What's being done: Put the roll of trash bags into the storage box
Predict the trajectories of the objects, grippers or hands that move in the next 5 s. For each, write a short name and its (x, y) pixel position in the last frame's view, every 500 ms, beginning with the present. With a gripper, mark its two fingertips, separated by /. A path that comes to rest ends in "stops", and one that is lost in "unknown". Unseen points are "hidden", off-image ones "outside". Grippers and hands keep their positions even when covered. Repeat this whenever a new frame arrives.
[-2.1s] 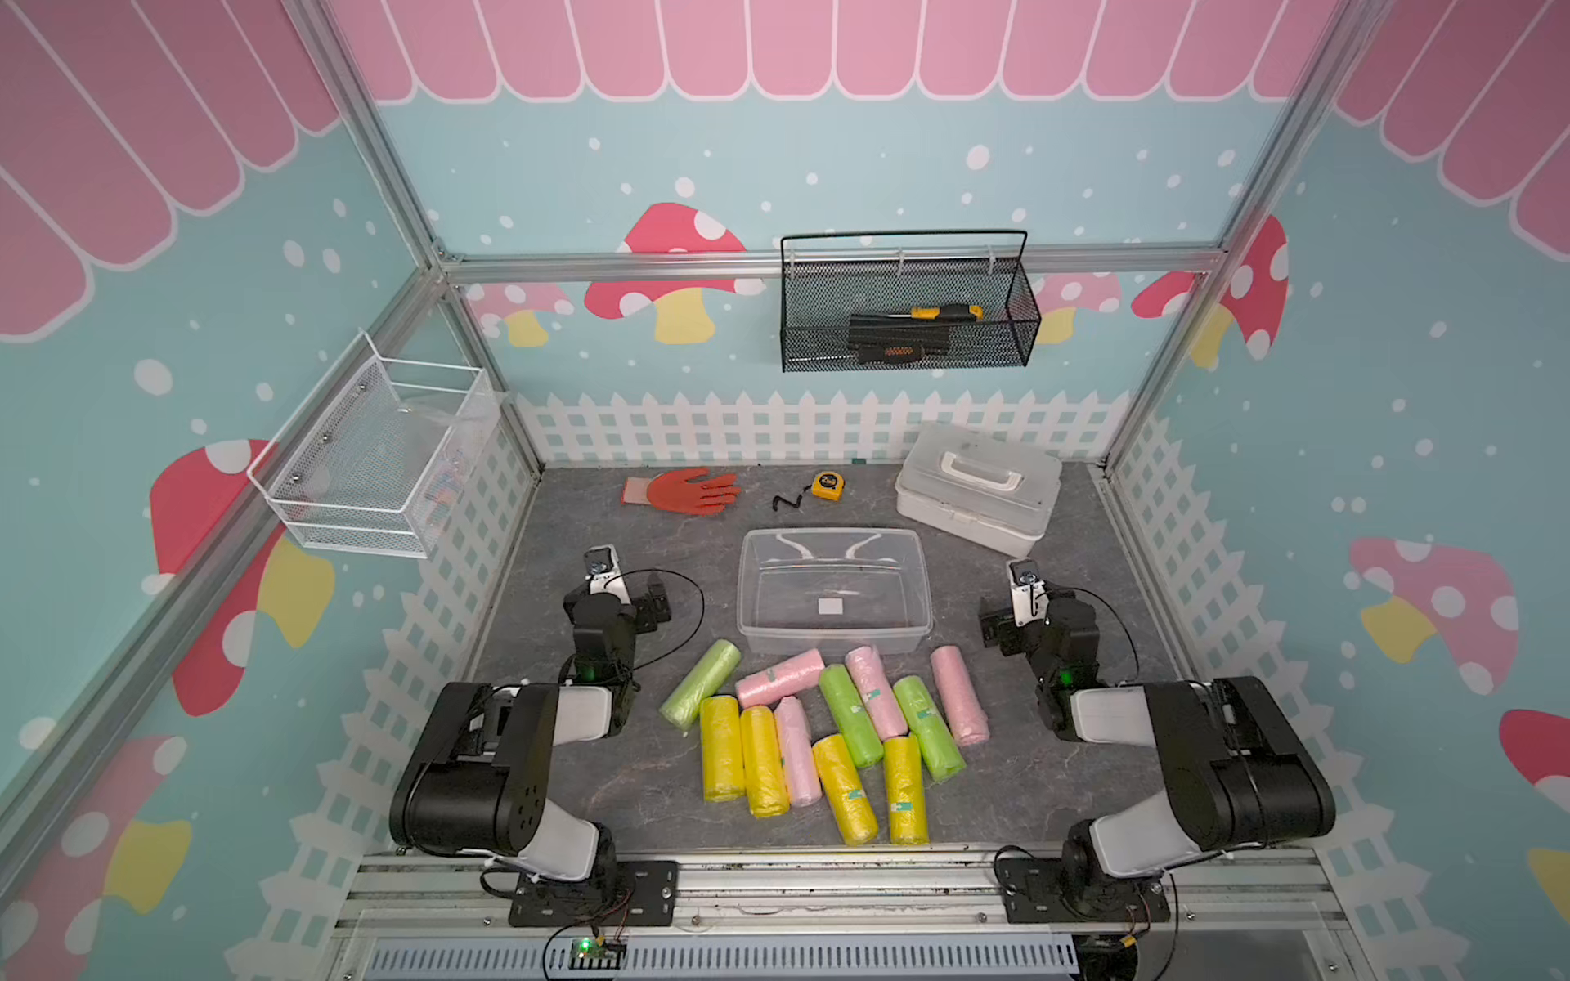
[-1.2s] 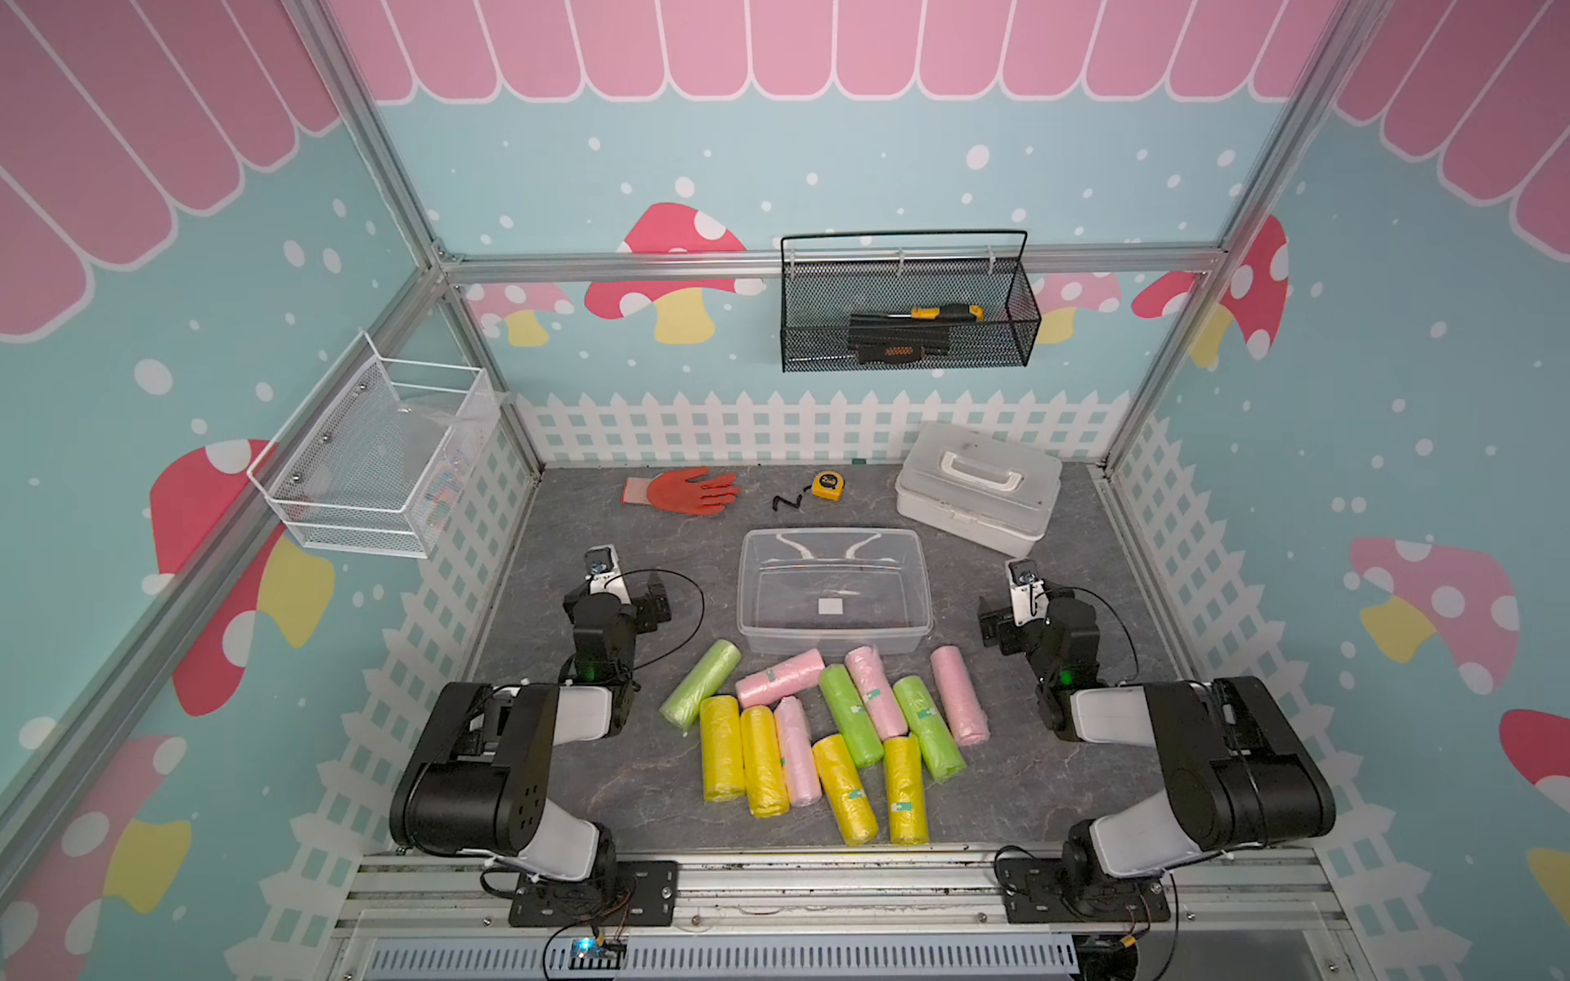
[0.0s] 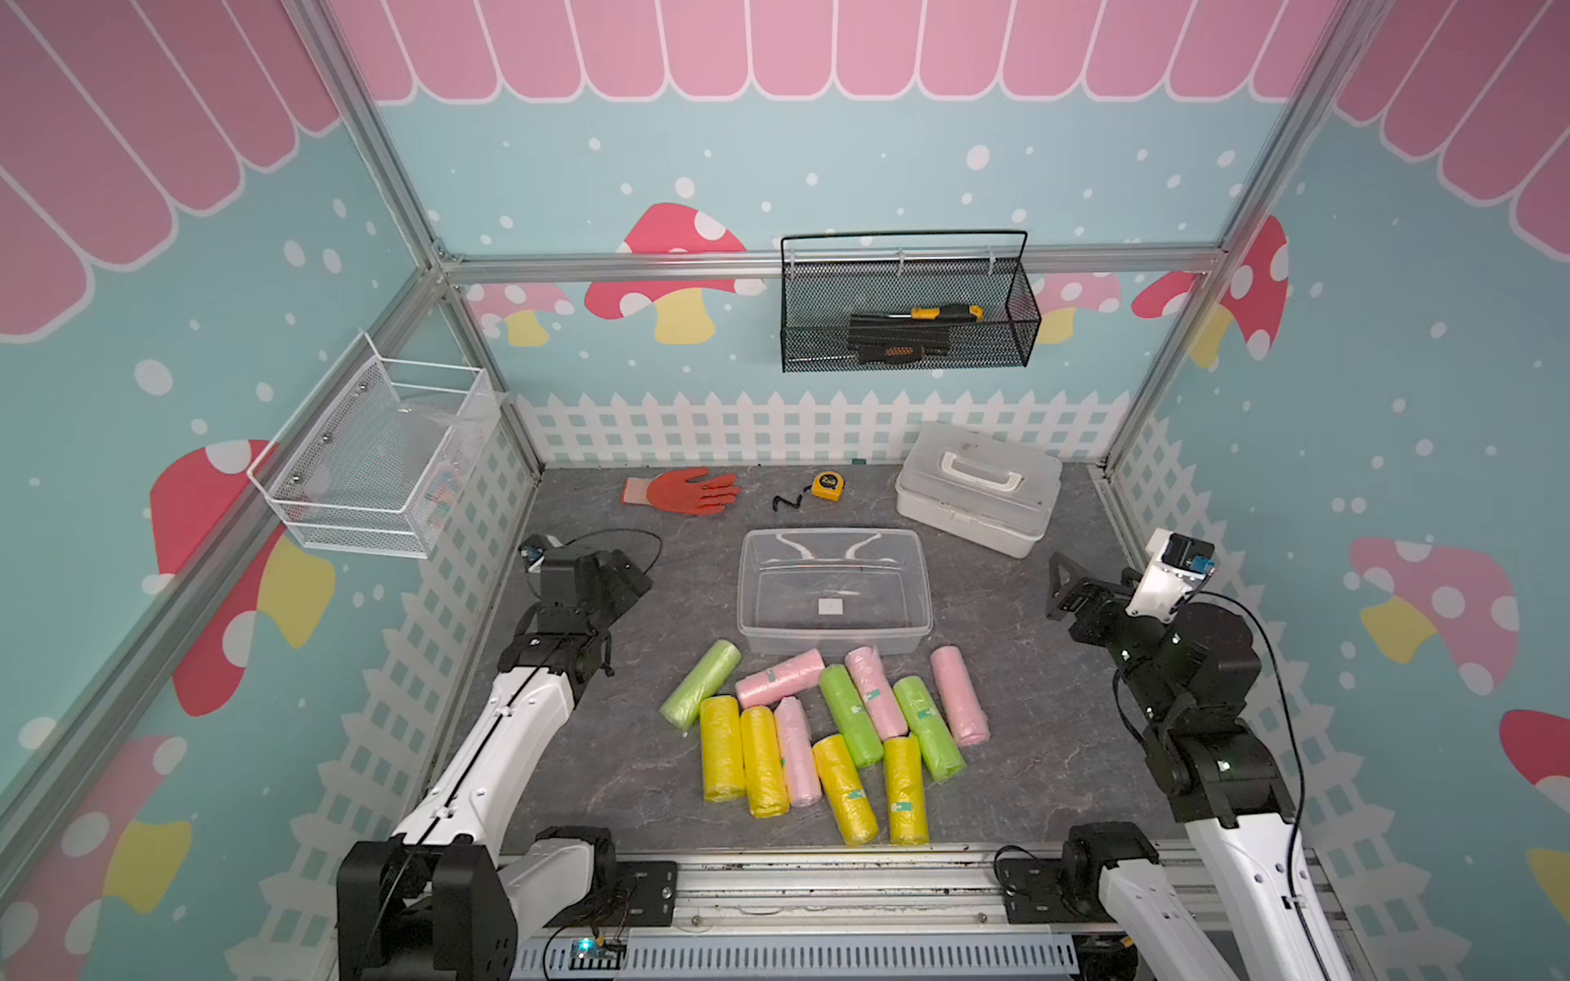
robot's left gripper: (584, 602)/(633, 561) (690, 580)/(741, 562) (709, 587)/(747, 582) (727, 586)/(734, 585) (733, 577)/(737, 577) (722, 569)/(760, 568) (650, 562)/(714, 539) (642, 580)/(709, 568) (605, 623)/(678, 617) stops
robot's right gripper: (1054, 555)/(1119, 571) (998, 576)/(1057, 585) (987, 580)/(1040, 591) (975, 582)/(1020, 590) (970, 585)/(1010, 591) (965, 587)/(1011, 592) (960, 596)/(1017, 598) (949, 683)/(1004, 677) (944, 707)/(991, 701) (944, 706)/(972, 701) (963, 683)/(983, 679)

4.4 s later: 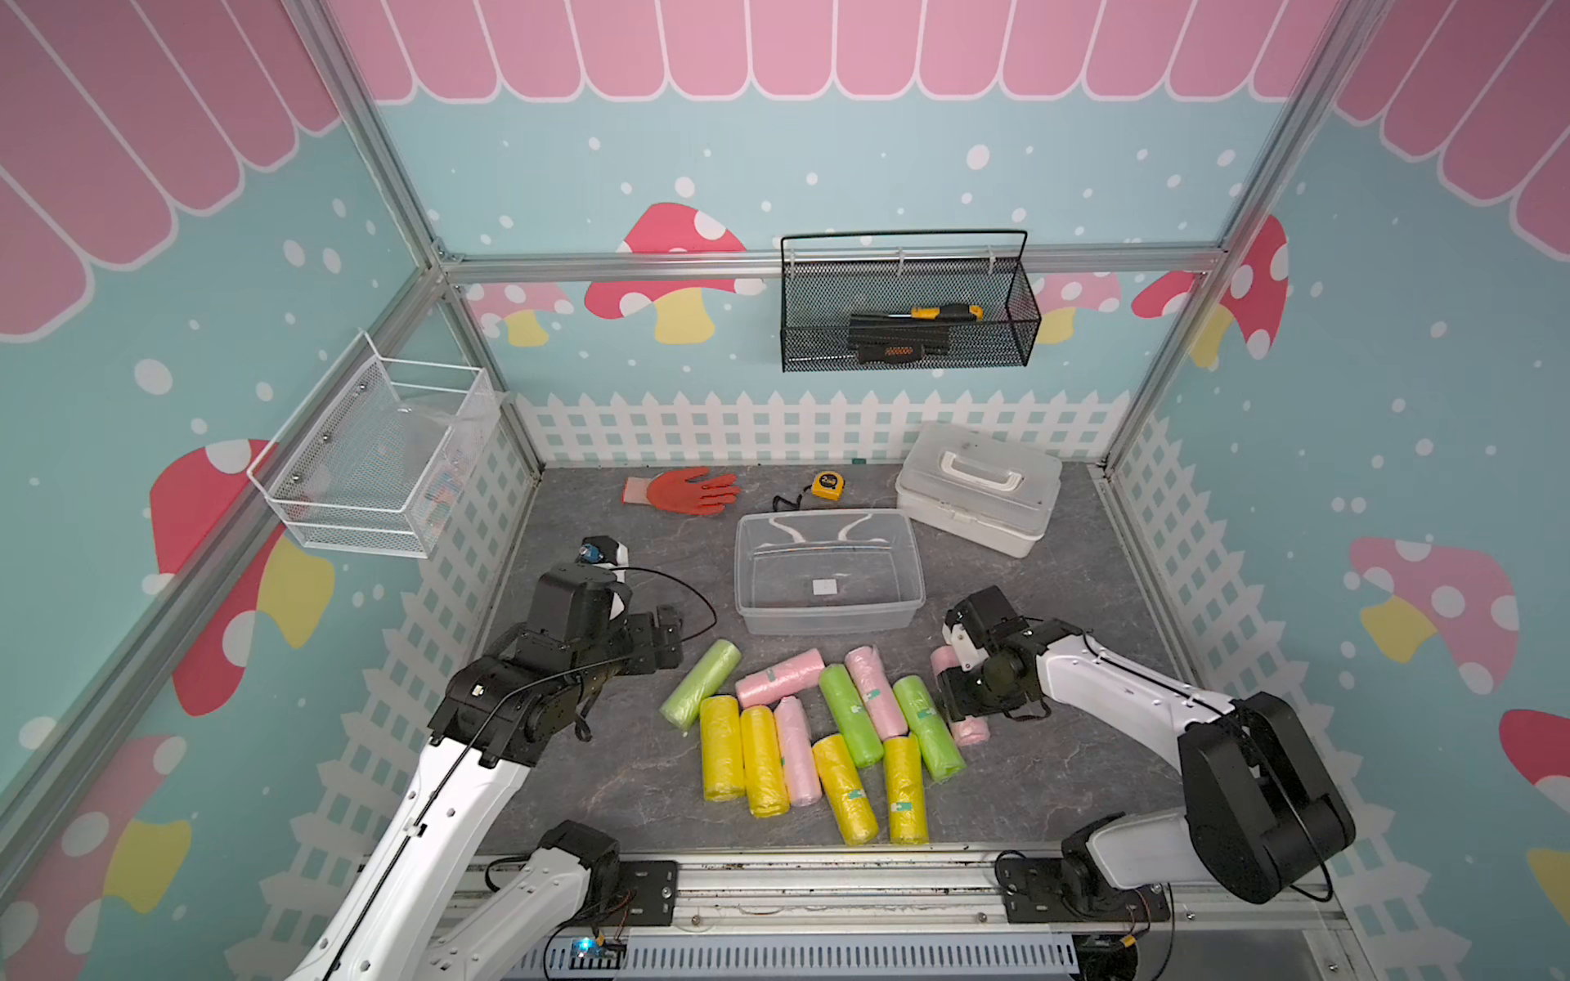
pink trash bag roll: (959, 694) (976, 678) (993, 662) (952, 554) (913, 549) (886, 559) (892, 576) stops
robot's left gripper: (608, 623)/(681, 619) (608, 623)/(681, 620) (612, 625)/(684, 621) (605, 626)/(676, 621) (615, 629)/(684, 625) (616, 629)/(685, 626) (615, 630)/(684, 626) (614, 630)/(683, 626) (614, 630)/(683, 627) (615, 630)/(684, 626) (654, 628)/(720, 618)
robot's right gripper: (941, 707)/(975, 701) (957, 688)/(977, 685) (984, 673)/(1003, 670) (943, 567)/(961, 566) (904, 557)/(921, 556) (877, 567)/(893, 565) (881, 586)/(897, 584) (880, 595)/(907, 589) (874, 588)/(911, 579) (904, 560)/(948, 551) (928, 581)/(978, 572)

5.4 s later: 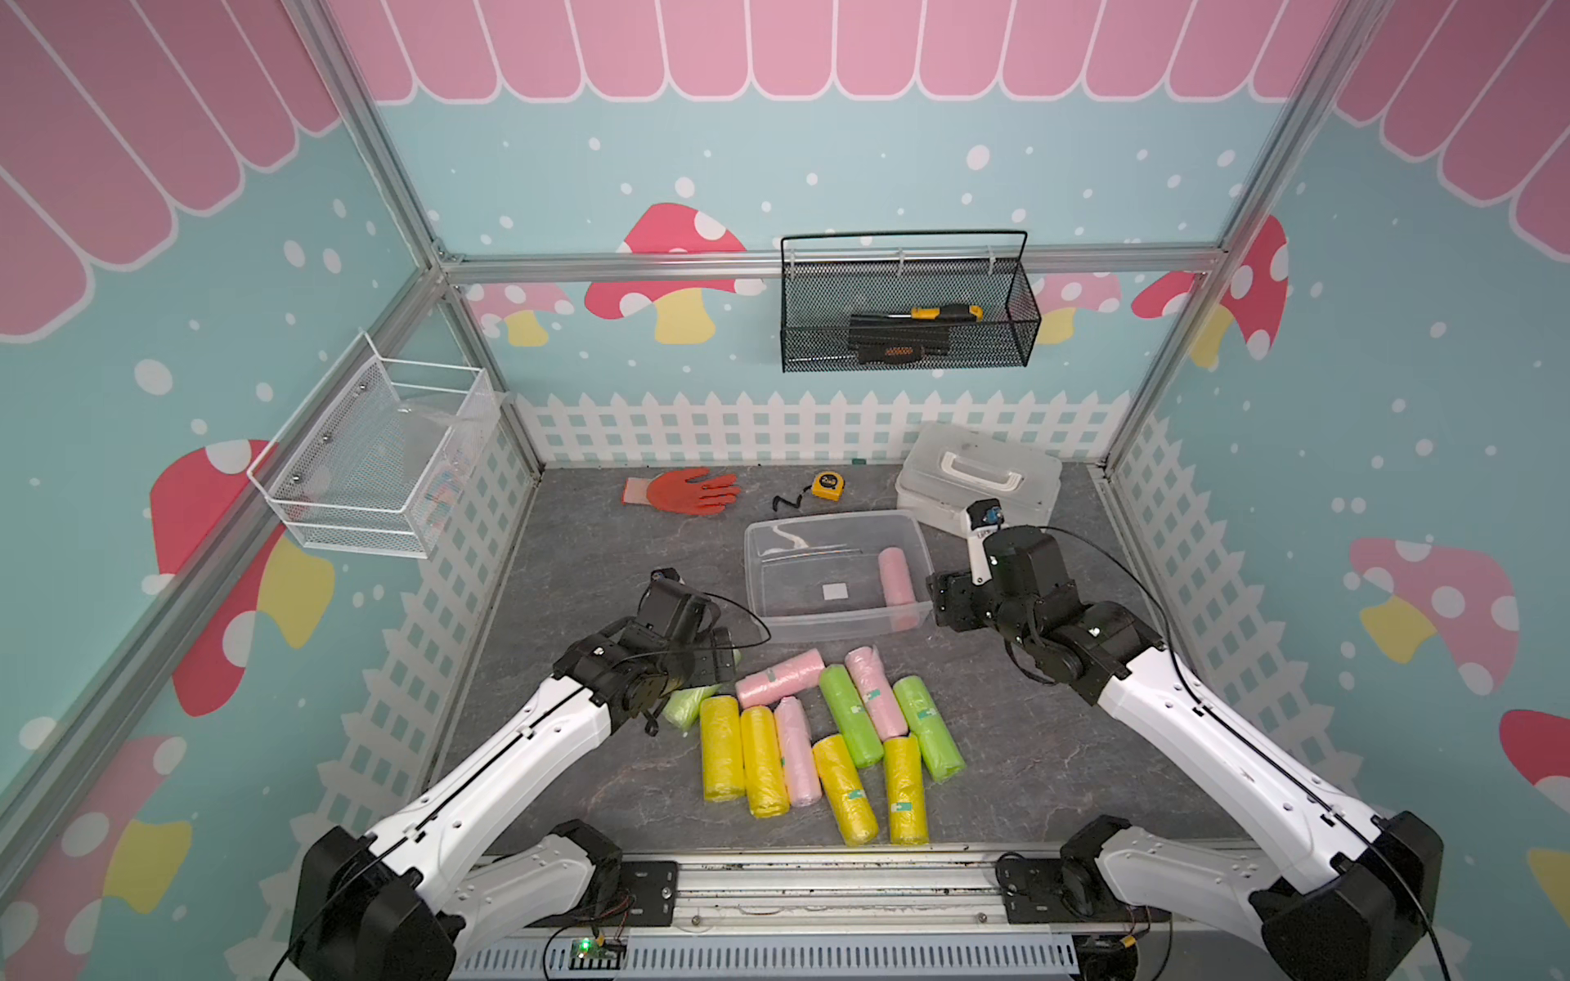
light green trash bag roll: (699, 682) (699, 682) (699, 682) (699, 682) (699, 684) (704, 687) (689, 662) (707, 621) (762, 565) (800, 556) (793, 572)
robot's left gripper: (662, 659)/(727, 650) (672, 669)/(734, 665) (676, 670)/(735, 668) (684, 668)/(732, 667) (684, 671)/(733, 672) (692, 671)/(716, 671) (674, 645)/(700, 643) (661, 627)/(687, 619) (748, 543)/(773, 534) (797, 538)/(821, 533) (788, 562)/(811, 560)

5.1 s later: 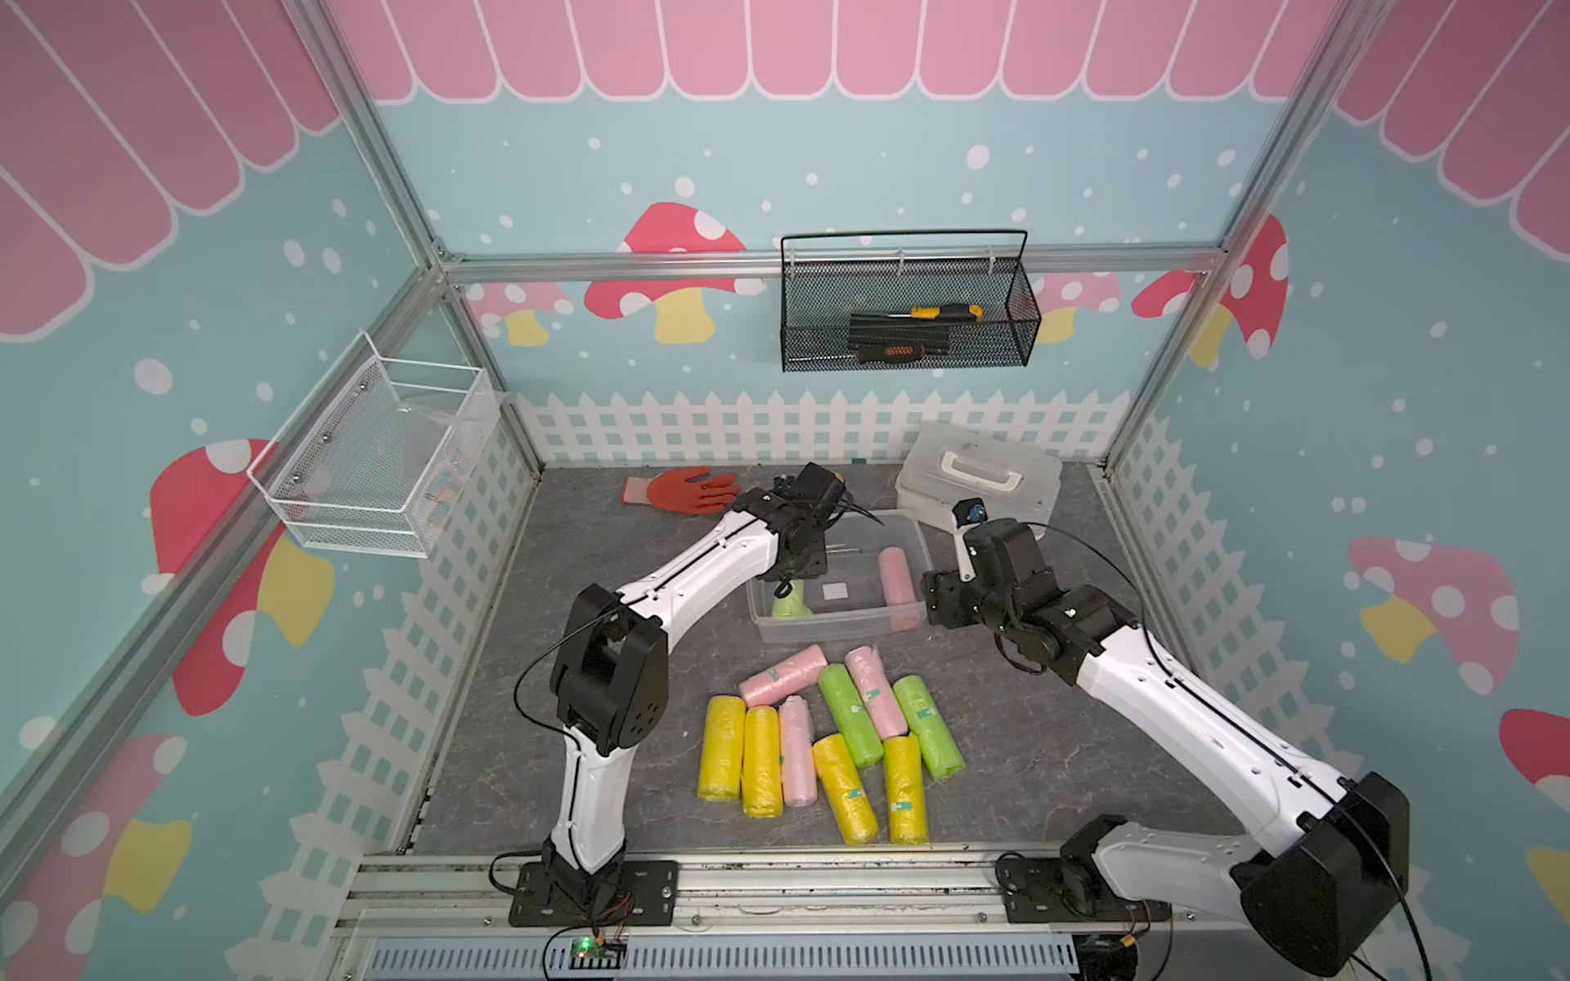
light green trash bag roll: (790, 576) (778, 579) (773, 585) (768, 592) stops
robot's left gripper: (781, 565)/(804, 563) (767, 565)/(790, 563) (768, 591)/(789, 588) (761, 592)/(785, 589) (759, 587)/(796, 585) (728, 550)/(774, 542) (645, 621)/(713, 608) (637, 602)/(706, 587) stops
robot's right gripper: (923, 584)/(975, 574) (924, 584)/(975, 574) (922, 585)/(974, 575) (920, 585)/(971, 576) (920, 585)/(971, 575) (920, 585)/(971, 575) (921, 584)/(973, 574) (948, 652)/(997, 642) (934, 712)/(983, 697) (924, 734)/(963, 721) (914, 737)/(952, 722)

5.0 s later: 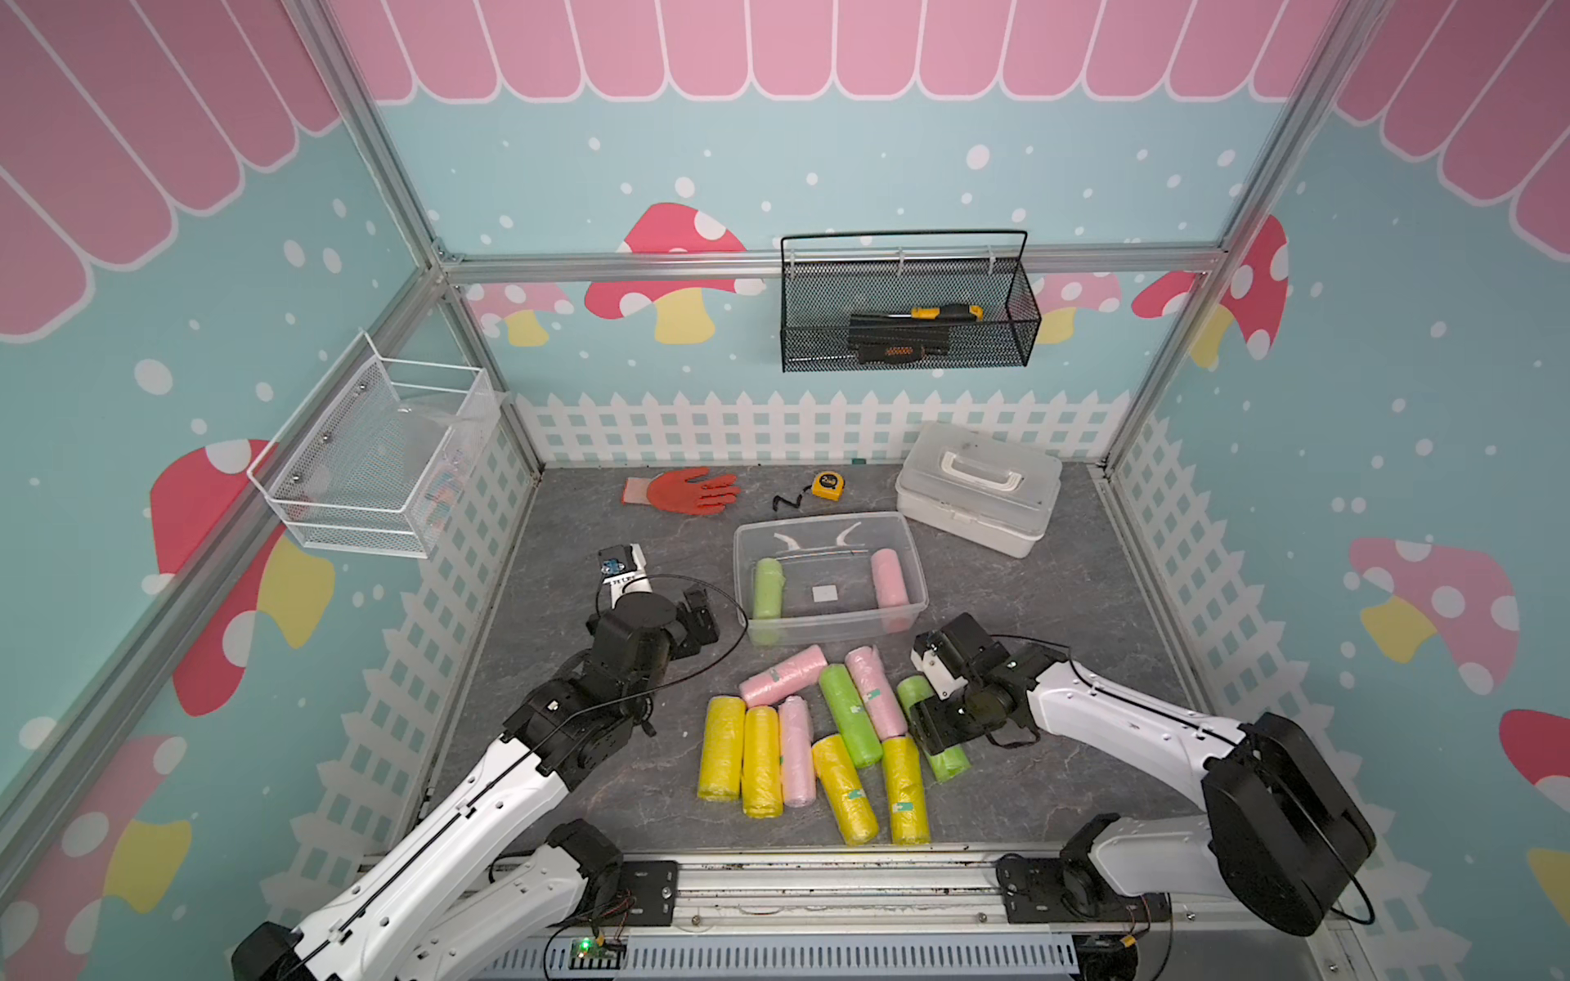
green trash bag roll: (932, 726) (932, 726) (964, 700) (962, 647) (937, 580) (903, 563) (870, 552) (861, 576) (863, 587) stops
robot's left gripper: (635, 603)/(704, 586) (637, 603)/(705, 587) (637, 603)/(706, 587) (637, 603)/(705, 586) (631, 602)/(699, 583) (631, 602)/(699, 583) (635, 604)/(702, 585) (636, 604)/(702, 584) (635, 603)/(701, 584) (619, 607)/(683, 580) (600, 621)/(661, 585)
robot's right gripper: (914, 737)/(952, 722) (923, 732)/(942, 725) (954, 701)/(972, 694) (972, 686)/(990, 681) (927, 584)/(945, 581) (895, 569)/(912, 566) (862, 554)/(879, 551) (855, 586)/(870, 582) (856, 597)/(874, 592) (850, 598)/(884, 587) (869, 559)/(910, 545)

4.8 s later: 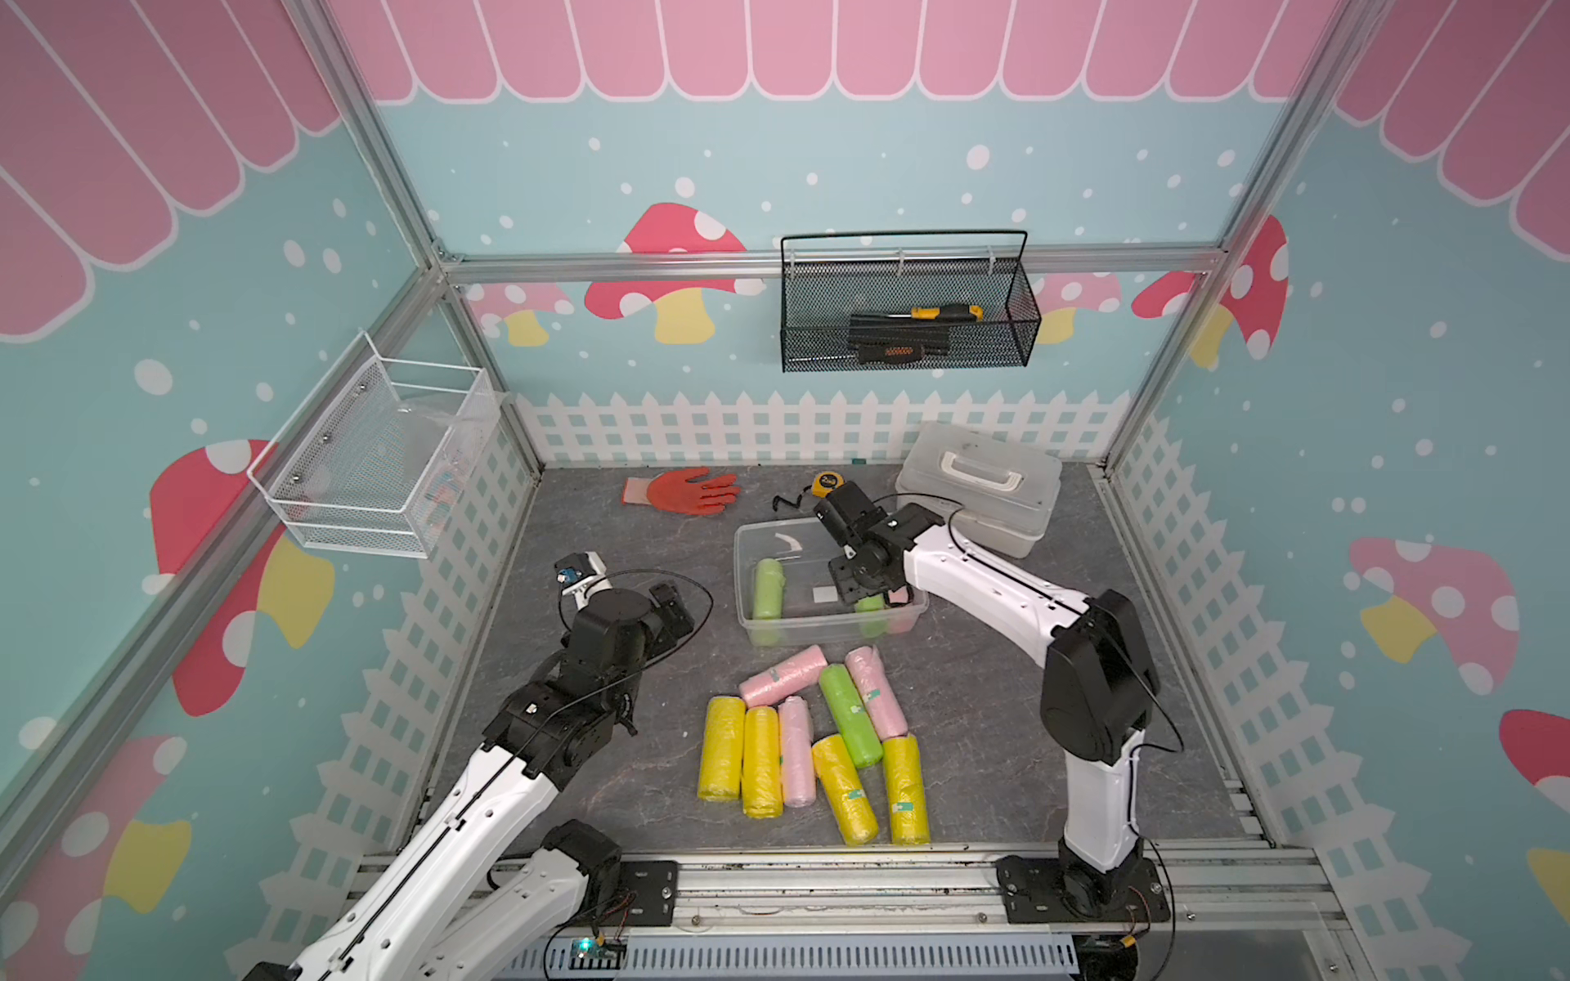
robot's left gripper: (611, 616)/(673, 585) (565, 634)/(621, 585) (548, 642)/(605, 591) (581, 636)/(641, 594) (647, 670)/(713, 654) (674, 683)/(738, 675) (681, 728)/(743, 731) (673, 731)/(734, 734) (692, 726)/(748, 737) (717, 736)/(749, 744) (717, 719)/(736, 721)
robot's right gripper: (850, 584)/(887, 569) (899, 575)/(944, 560) (940, 603)/(999, 589) (942, 602)/(1003, 591) (933, 602)/(996, 589) (929, 599)/(992, 581) (960, 689)/(1023, 666) (954, 692)/(1015, 668) stops

